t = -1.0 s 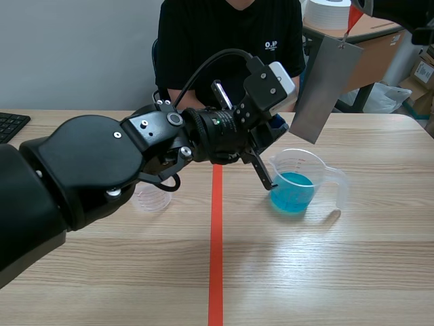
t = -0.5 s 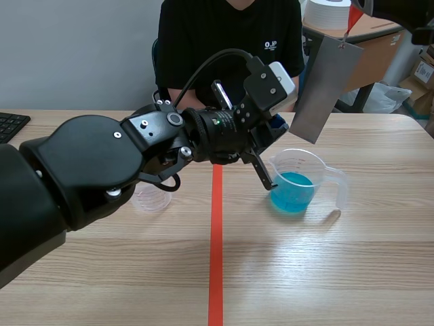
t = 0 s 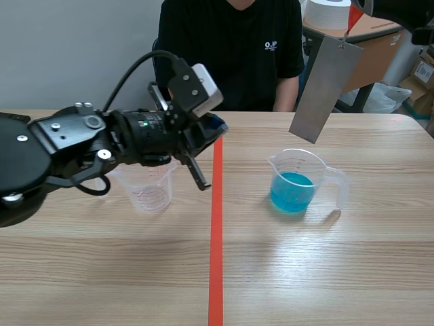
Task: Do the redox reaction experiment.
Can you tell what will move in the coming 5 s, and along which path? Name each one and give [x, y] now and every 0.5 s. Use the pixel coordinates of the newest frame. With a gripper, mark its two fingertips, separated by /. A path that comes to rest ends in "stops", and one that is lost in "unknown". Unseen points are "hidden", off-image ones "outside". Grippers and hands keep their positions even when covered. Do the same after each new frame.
metal plate with red tag: [327, 88] [327, 88] [326, 87] [276, 73] [208, 66] [143, 81] [120, 105] [133, 122] [143, 151] [149, 160] [139, 173]
robot's left gripper: [221, 126]/[221, 126] [76, 176]/[76, 176] outside outside outside stops
robot's right gripper: outside outside outside outside outside outside [95, 20]/[96, 18] [114, 48]/[115, 47] [127, 90]/[128, 89] [129, 107]/[131, 103] [88, 115]/[127, 77]

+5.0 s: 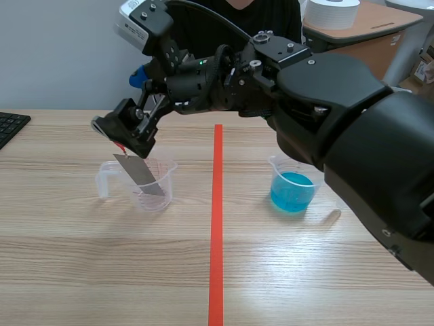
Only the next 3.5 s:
metal plate with red tag: [139, 173] [133, 181] stops
robot's left gripper: outside outside outside outside outside/[34, 310] [16, 149]/[67, 192] [25, 148]/[77, 188] [23, 139]/[77, 180]
robot's right gripper: [88, 115]/[127, 77] [53, 58]/[106, 17] [173, 114]/[216, 74] [251, 118]/[300, 76] [269, 164]/[324, 117] [269, 178]/[325, 128] stops

